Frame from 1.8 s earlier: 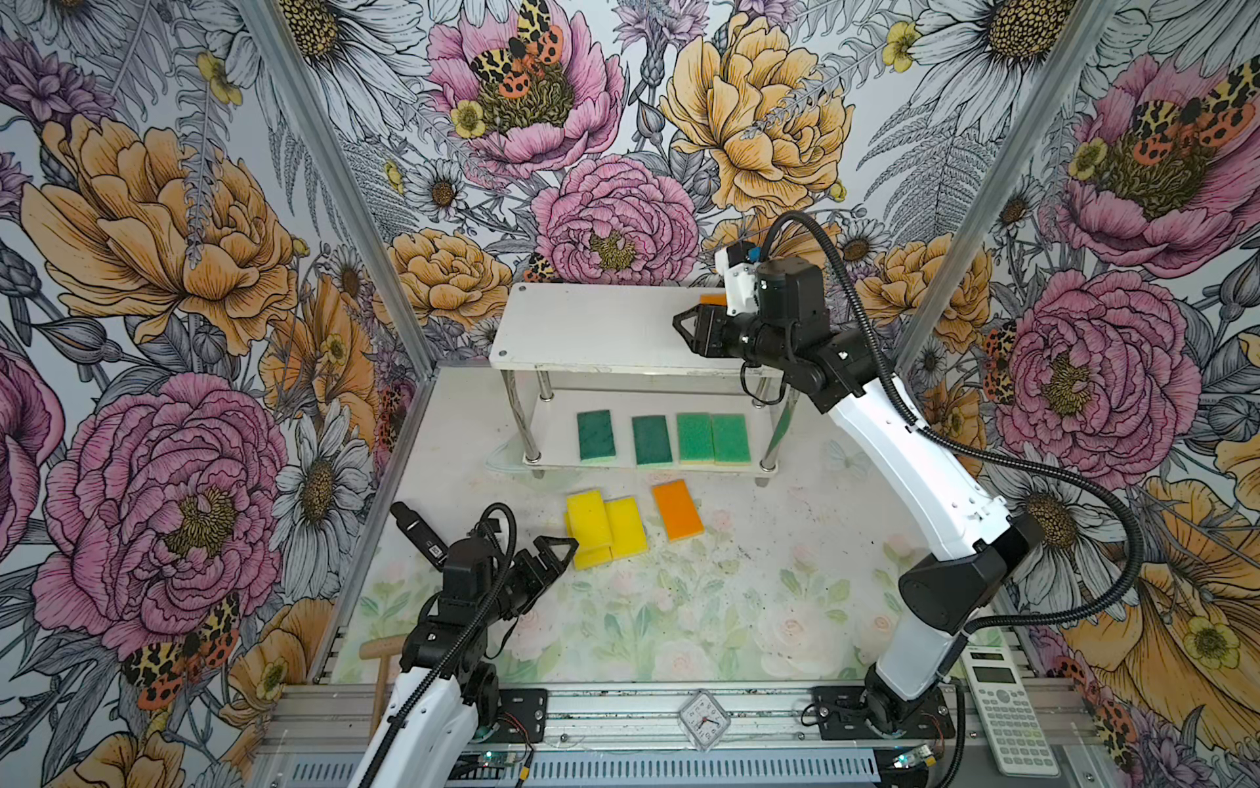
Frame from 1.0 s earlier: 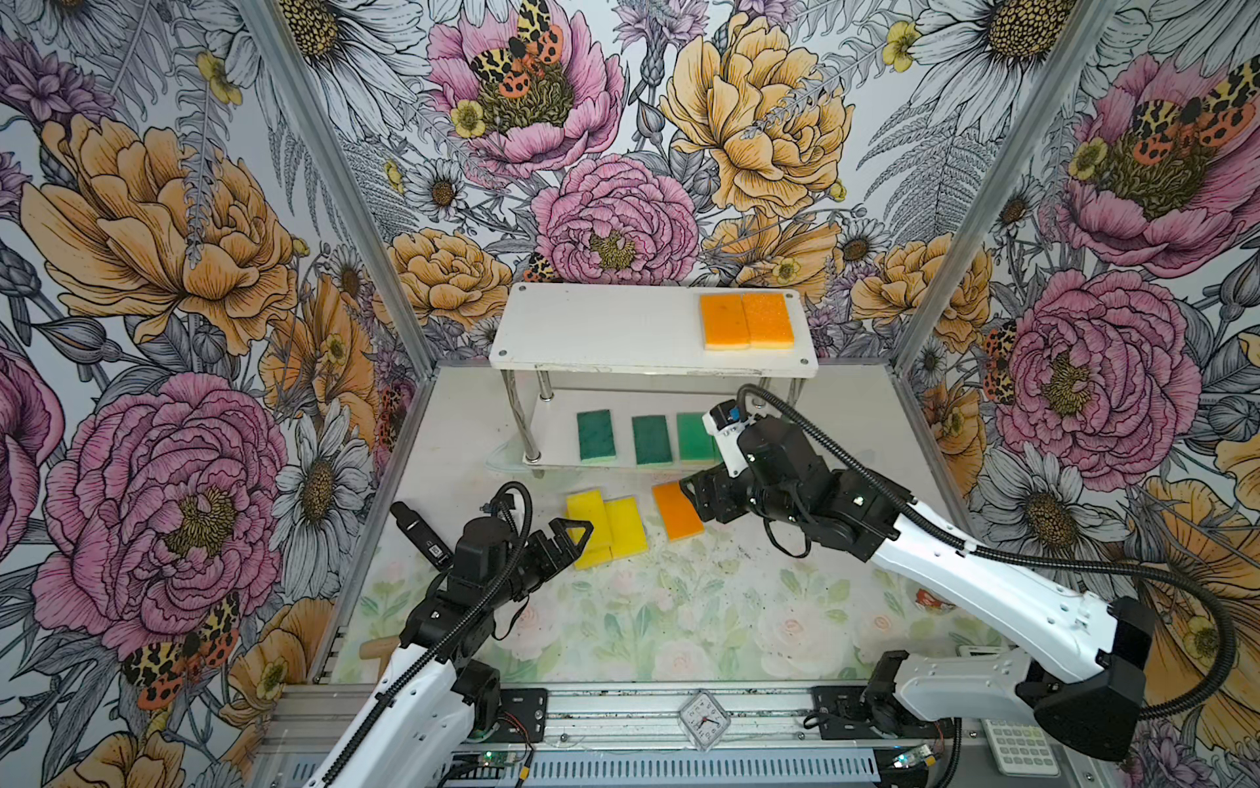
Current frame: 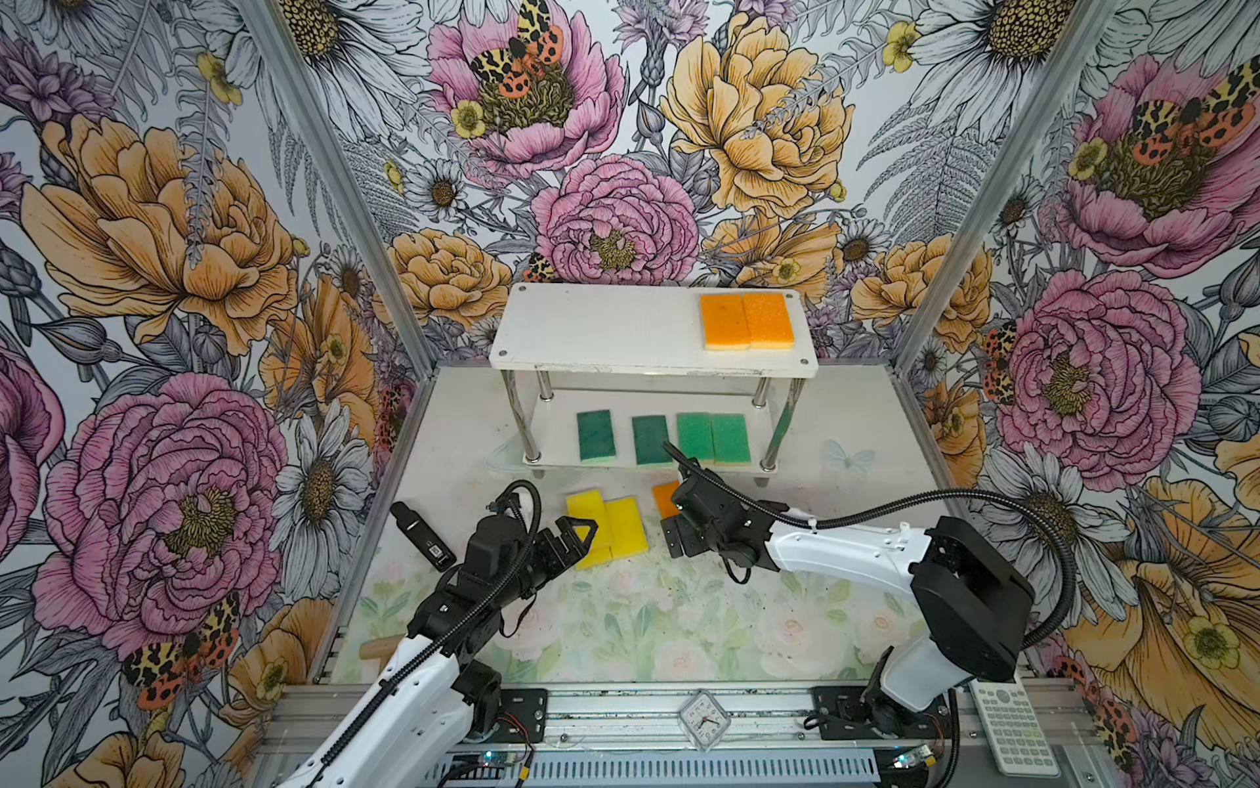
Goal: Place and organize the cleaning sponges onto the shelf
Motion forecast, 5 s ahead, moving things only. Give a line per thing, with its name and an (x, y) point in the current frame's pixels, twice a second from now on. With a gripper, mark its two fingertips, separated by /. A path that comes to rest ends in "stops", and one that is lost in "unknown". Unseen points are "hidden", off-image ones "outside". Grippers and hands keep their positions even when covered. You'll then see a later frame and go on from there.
orange sponge: (677, 508) (677, 508) (677, 508) (677, 508) (678, 510) (679, 514) (678, 513) (673, 502) (663, 474) (651, 406) (657, 328)
robot's right gripper: (670, 528)/(717, 512) (663, 529)/(706, 516) (664, 530)/(703, 519) (668, 528)/(698, 521) (672, 531)/(699, 525) (668, 541)/(710, 529) (672, 538)/(698, 530) (678, 539)/(697, 533) (670, 504)/(686, 500) (656, 452)/(673, 447) (655, 347)/(680, 346)

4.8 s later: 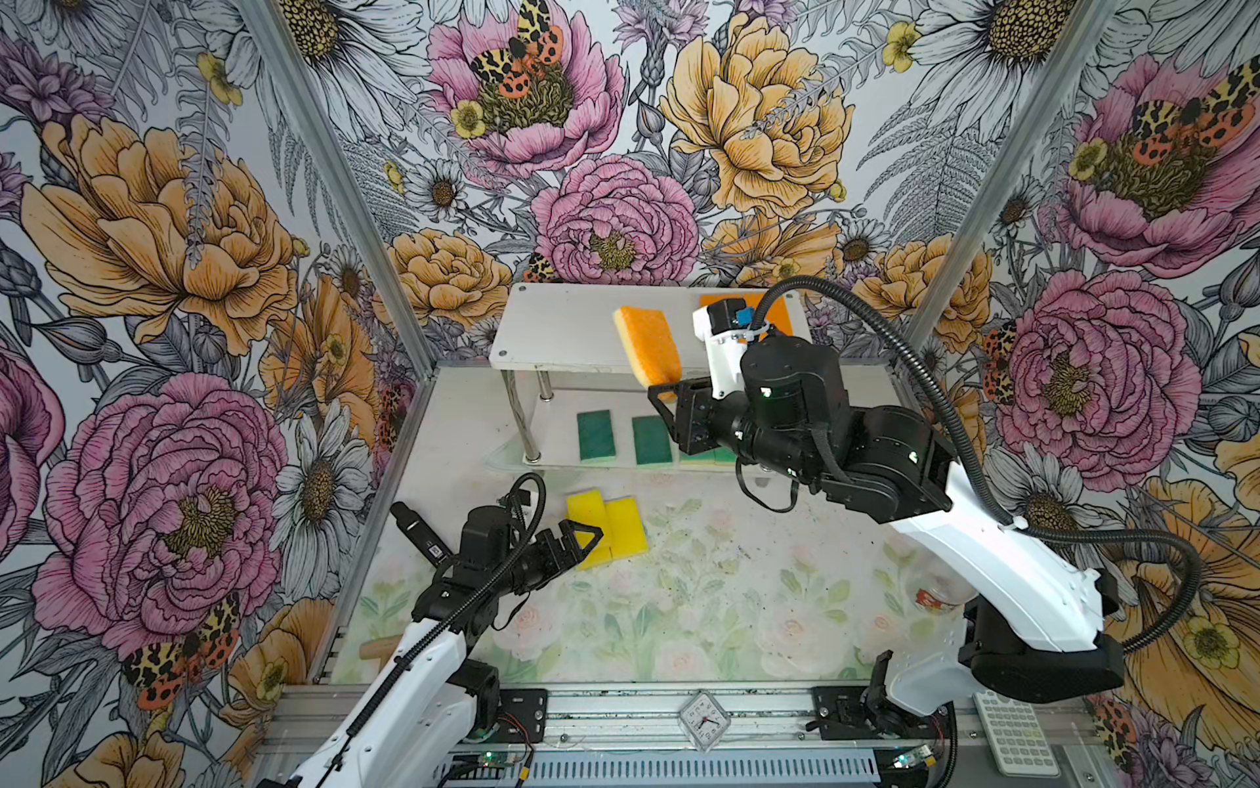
orange sponge: (648, 347) (671, 301) (677, 296) (683, 300) (680, 303) (687, 302) (683, 305) (683, 305) (681, 309) (677, 316) (673, 321)
robot's right gripper: (652, 392)/(674, 389) (663, 327)/(688, 329) (665, 330)/(689, 333) (668, 333)/(691, 336) (667, 334)/(691, 337) (672, 331)/(698, 335) (667, 335)/(694, 339) (666, 334)/(697, 338) (664, 334)/(697, 338) stops

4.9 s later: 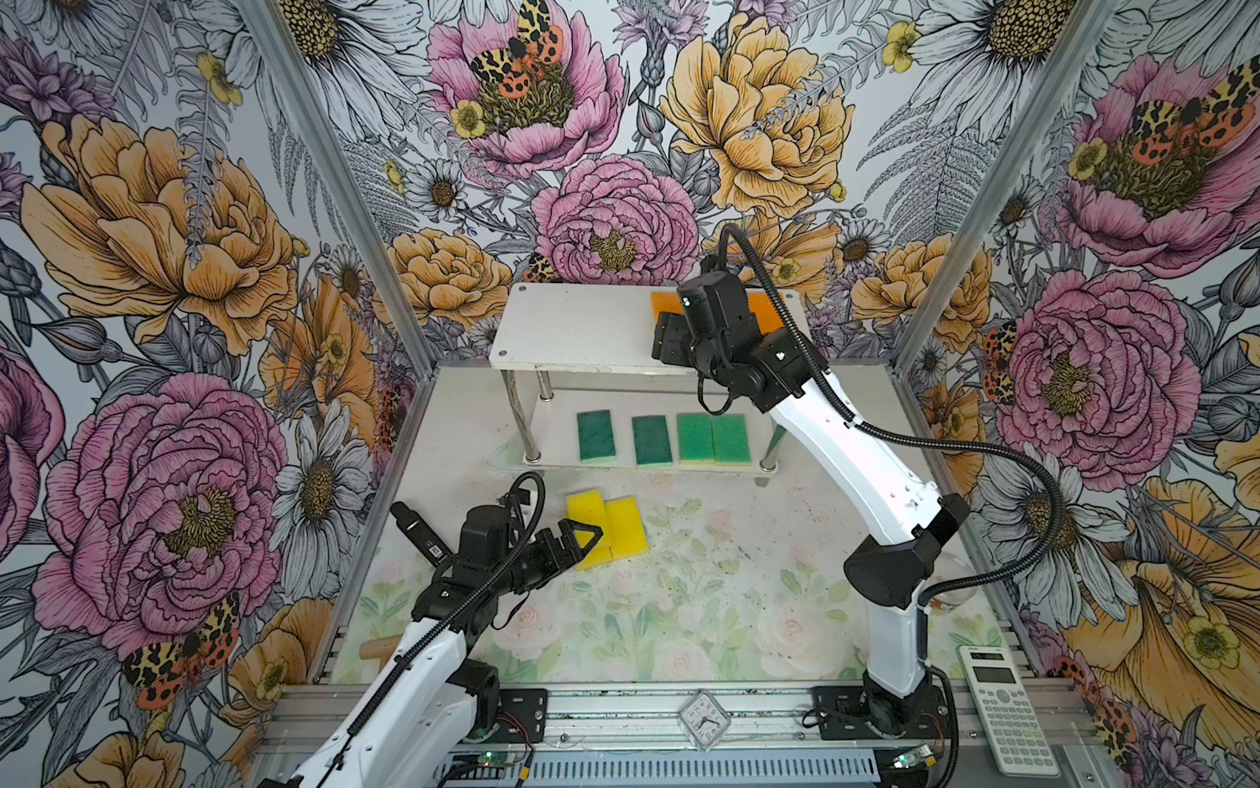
robot's left gripper: (571, 553)/(600, 532) (571, 552)/(600, 532) (571, 553)/(600, 532) (559, 555)/(594, 533) (566, 553)/(609, 536) (562, 545)/(611, 529) (565, 536)/(615, 523) (571, 539)/(619, 528) (573, 540)/(614, 531) (581, 540)/(609, 535) (586, 529)/(613, 523)
robot's right gripper: (660, 327)/(701, 333) (658, 325)/(700, 332) (659, 320)/(702, 324) (667, 367)/(711, 360) (693, 515)/(731, 500) (697, 541)/(733, 527) (712, 528)/(748, 519) stops

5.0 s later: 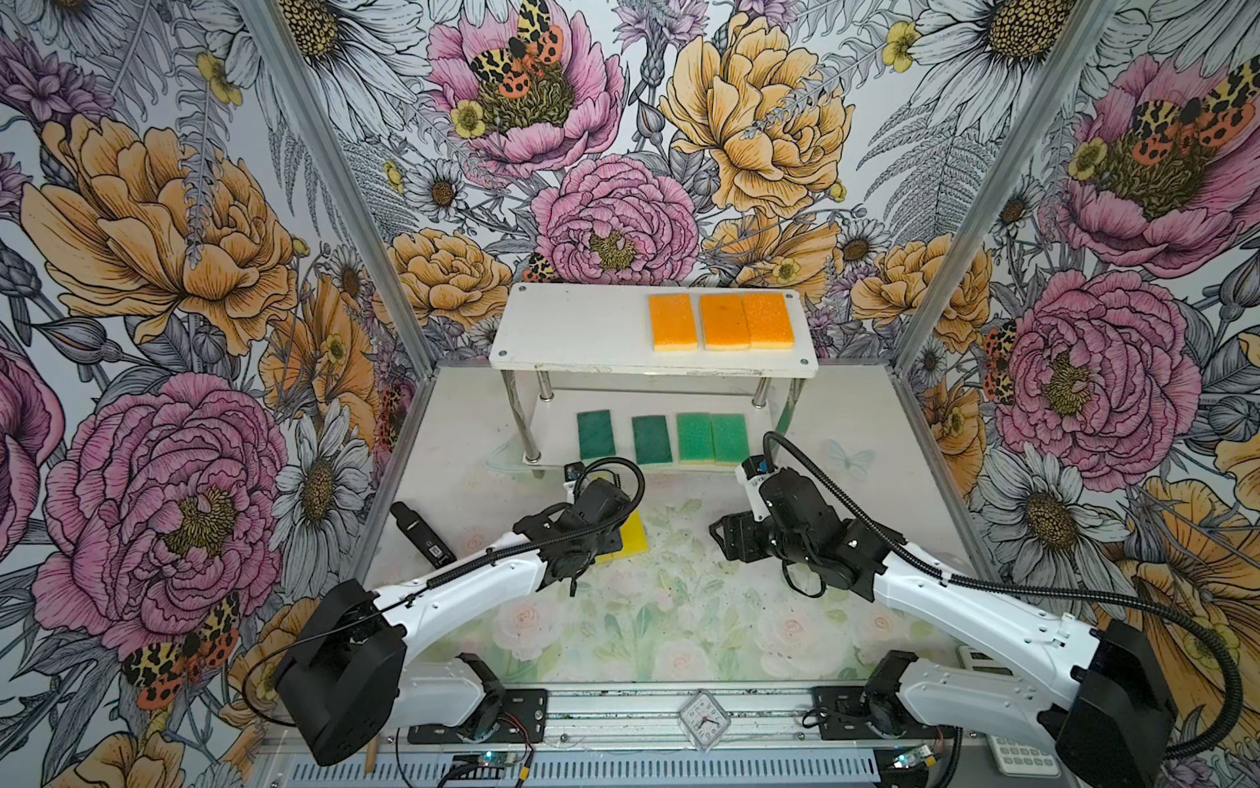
yellow sponge: hidden (589, 465) (596, 400) (603, 336) (614, 318) (622, 309) (624, 307) (626, 307) (628, 312) hidden hidden
robot's left gripper: (586, 529)/(613, 523) (579, 496)/(607, 492) (580, 456)/(609, 455) (596, 374)/(629, 374) (590, 340)/(621, 339) (595, 343)/(627, 342) (605, 335)/(638, 334) (604, 334)/(639, 334) (600, 334)/(641, 332) stops

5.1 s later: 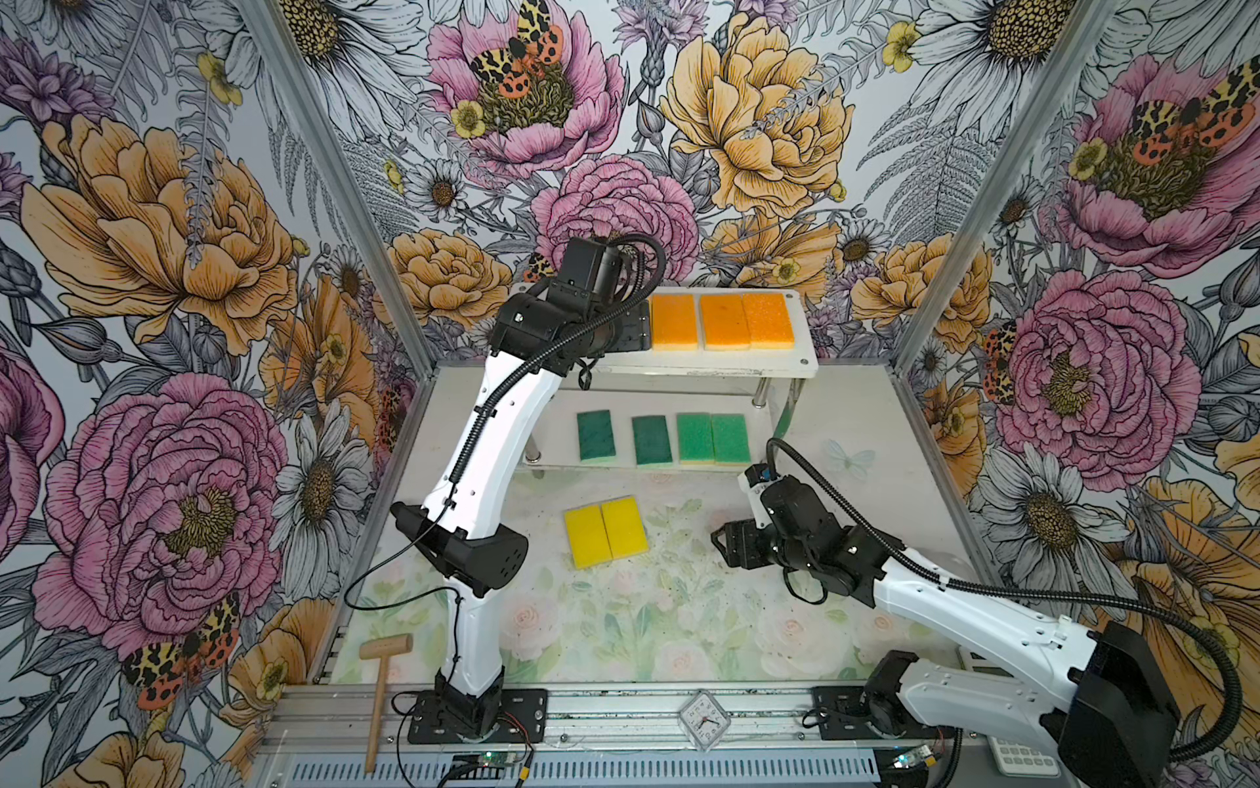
robot's left gripper: (600, 326)/(646, 323) (567, 361)/(633, 363) (530, 507)/(585, 492) (540, 551)/(588, 531) (552, 557)/(600, 539) (560, 561)/(607, 544) (539, 564)/(587, 544) (543, 569)/(593, 554) (518, 571)/(570, 555) (529, 554)/(582, 539) (549, 549)/(600, 538)

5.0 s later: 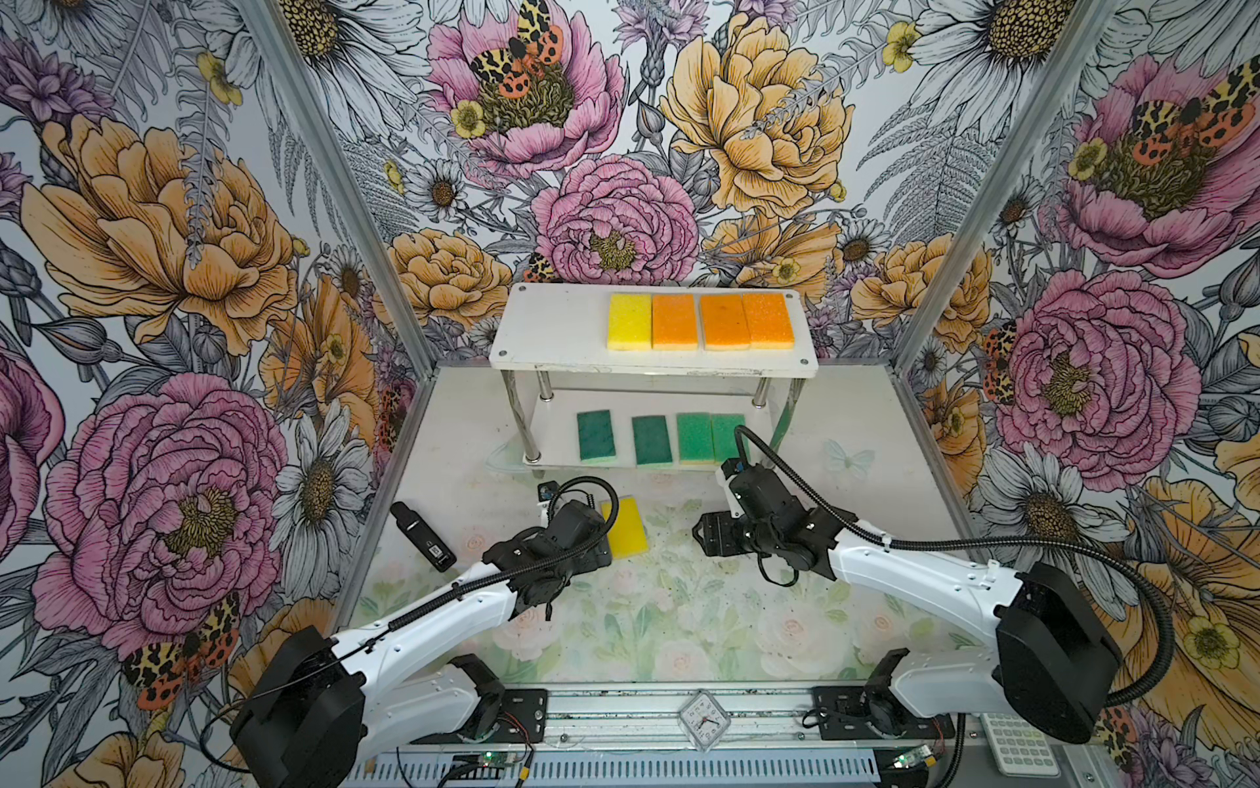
yellow sponge: hidden hidden (589, 534) (596, 530) (596, 523) (589, 510) (584, 481) (581, 422) (575, 360) (568, 311) (571, 307)
robot's left gripper: (549, 549)/(600, 537) (555, 556)/(606, 547) (557, 560)/(608, 550) (562, 561)/(606, 553) (567, 558)/(603, 552) (567, 551)/(600, 545) (565, 506)/(598, 502) (560, 458)/(597, 457) (557, 390)/(596, 390) (543, 340)/(582, 338) (546, 337)/(582, 335)

